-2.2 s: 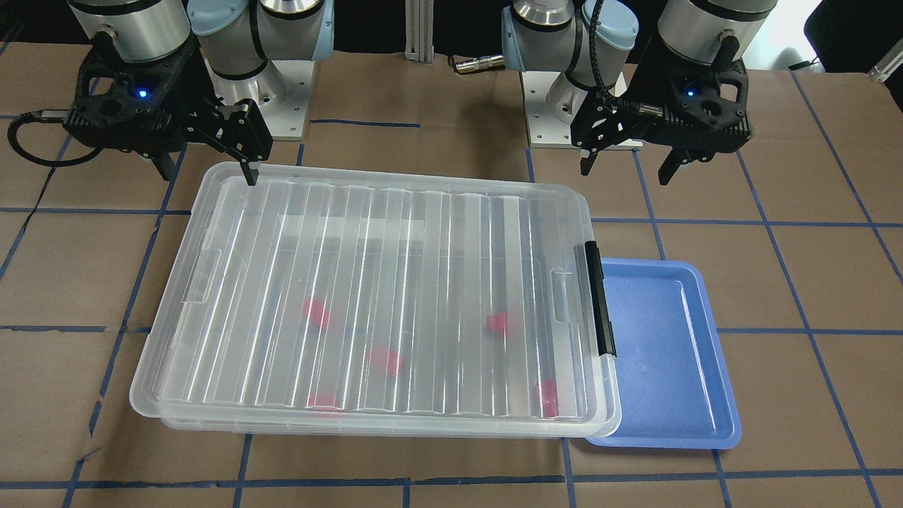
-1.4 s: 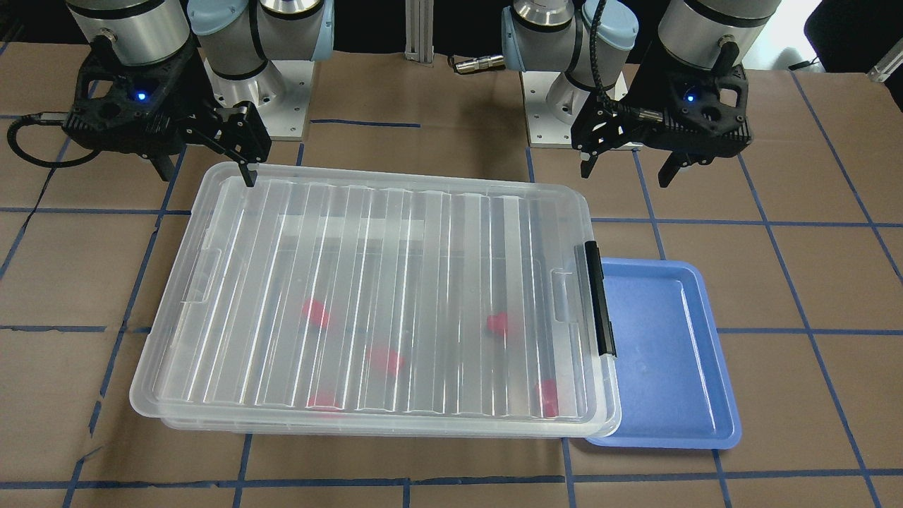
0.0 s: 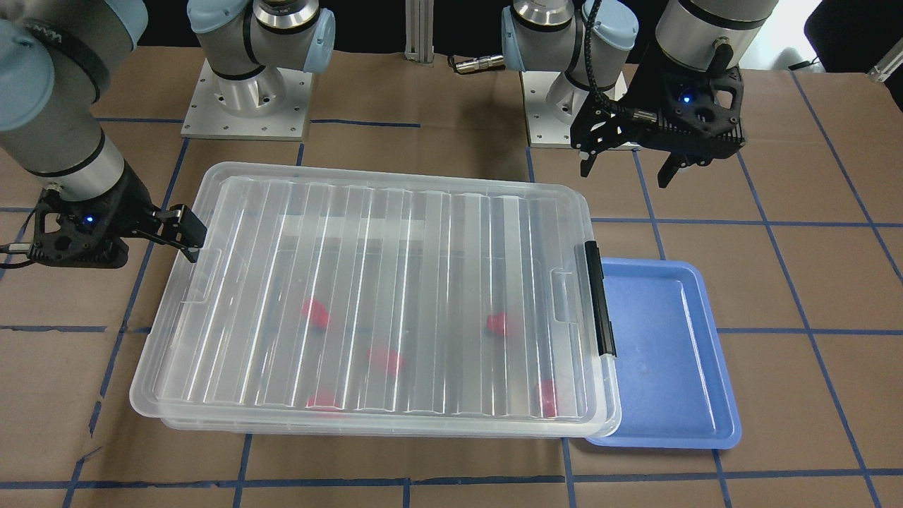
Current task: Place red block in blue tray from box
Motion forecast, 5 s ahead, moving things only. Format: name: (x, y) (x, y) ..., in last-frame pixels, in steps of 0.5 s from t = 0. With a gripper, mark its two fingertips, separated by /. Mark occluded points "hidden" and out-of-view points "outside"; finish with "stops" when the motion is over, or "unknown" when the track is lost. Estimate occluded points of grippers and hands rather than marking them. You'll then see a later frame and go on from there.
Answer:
clear ribbed plastic lid: (384, 296) (373, 296) (362, 295) (335, 295) (305, 294) (275, 292) (245, 291) (232, 290) stops
robot's left gripper: (656, 184)/(586, 174) (657, 184)/(586, 175) (656, 176)/(585, 169) (654, 183)/(584, 175) (655, 188)/(584, 173) (646, 192)/(580, 168) (639, 201)/(580, 164) (633, 212)/(590, 163) (620, 227)/(595, 174) (608, 245)/(591, 191) (562, 277)/(554, 223)
robot's right gripper: (194, 255)/(129, 253) (201, 265)/(139, 263) (184, 265)/(122, 264) (154, 266)/(91, 266) (127, 263)/(62, 265) (97, 261)/(30, 264) (65, 257)/outside (43, 250)/outside (41, 233)/outside (133, 200)/(51, 200) (238, 175)/(159, 175)

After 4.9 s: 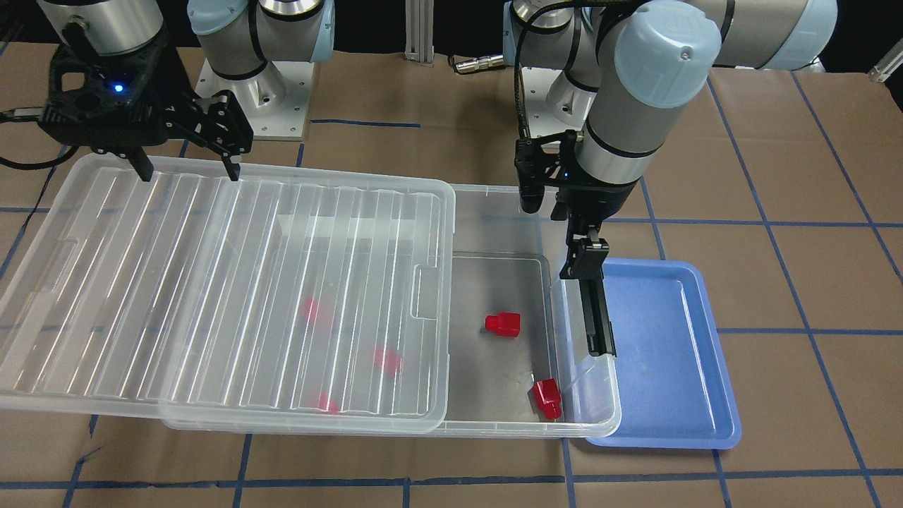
red block: (502, 325) (502, 325) (502, 325) (502, 325) (502, 325) (505, 320) (508, 315) (542, 308) (601, 299) (650, 296) (644, 323)
robot's left gripper: (569, 274)/(560, 220) (543, 296)/(540, 243) (529, 333)/(527, 283) (512, 349)/(512, 302) (508, 350)/(509, 308) (508, 338)/(509, 320) (512, 334)/(513, 316) (533, 300)/(533, 279) (624, 283)/(622, 262) (661, 307)/(657, 287) (652, 334)/(649, 315)
robot's right gripper: (227, 177)/(148, 177) (252, 175)/(174, 175) (257, 173)/(180, 174) (258, 173)/(182, 174) (258, 173)/(182, 175) (259, 174)/(183, 175) (259, 174)/(183, 176) (251, 177)/(174, 177) (132, 196)/(53, 195) (10, 235)/outside outside

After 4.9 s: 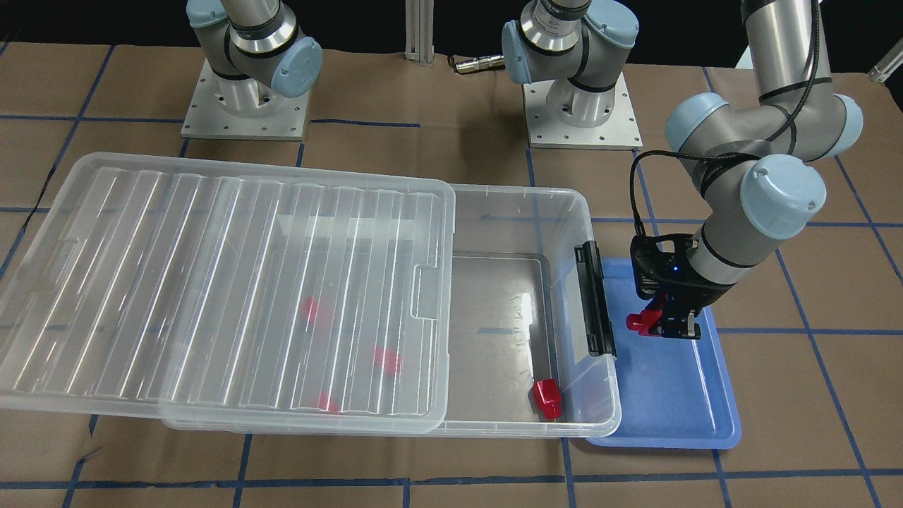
clear ribbed plastic lid: (227, 289) (227, 289) (232, 290) (249, 291) (272, 293) (300, 293) (329, 295) (357, 296) (368, 297) (379, 297) (385, 298)
red block: (645, 322) (640, 333) (636, 342) stops
robot's left gripper: (653, 331)/(650, 313) (645, 344)/(643, 325) (642, 352)/(640, 333) (645, 355)/(641, 331) (660, 350)/(650, 300) (673, 307)/(657, 252) (679, 256)/(661, 196) (673, 235)/(654, 174) (651, 222)/(614, 166) (639, 201)/(579, 165) (648, 192)/(577, 178)
robot's right gripper: outside (7, 245)/outside (31, 246)/outside (51, 248)/outside (78, 247)/(16, 248) (107, 245)/(45, 247) (136, 247)/(74, 250) (167, 250)/(106, 254) (179, 252)/(117, 255) (172, 229)/(102, 232) (245, 189)/(171, 189)

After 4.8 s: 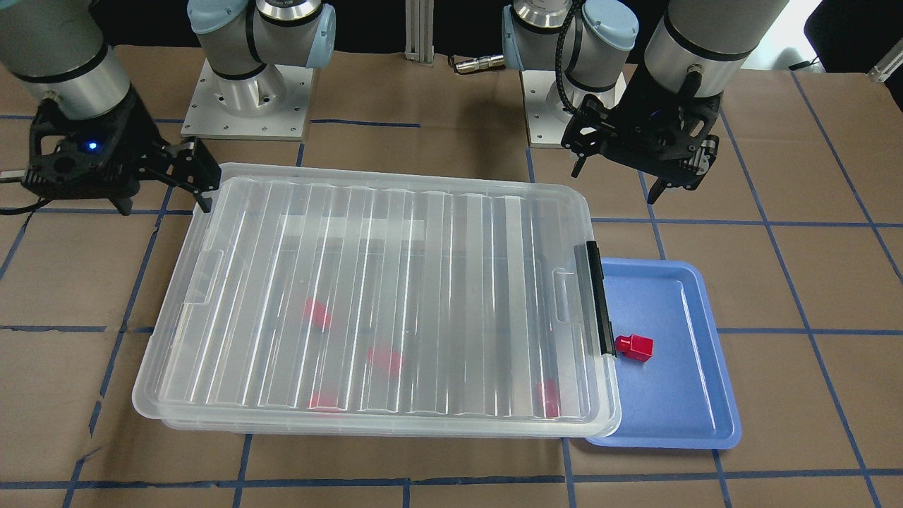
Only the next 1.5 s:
robot's right gripper: (205, 209)/(132, 210) (265, 177)/(192, 177) stops

